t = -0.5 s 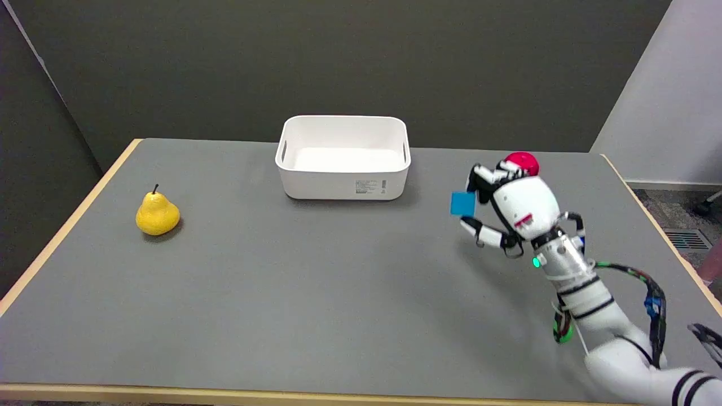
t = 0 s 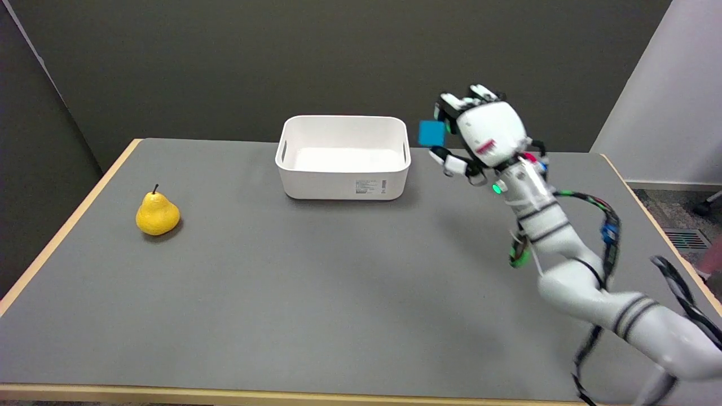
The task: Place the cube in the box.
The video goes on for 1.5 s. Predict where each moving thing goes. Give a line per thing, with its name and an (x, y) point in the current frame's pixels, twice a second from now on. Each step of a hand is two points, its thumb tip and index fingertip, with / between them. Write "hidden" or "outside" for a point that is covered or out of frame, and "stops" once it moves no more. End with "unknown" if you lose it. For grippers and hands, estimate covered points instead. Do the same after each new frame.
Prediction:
blue cube: (432, 133) (385, 127) (348, 141) (300, 171)
white five-fingered robot hand: (432, 150)/(438, 118) (384, 142)/(389, 114) (357, 144)/(362, 109) (333, 133)/(347, 67)

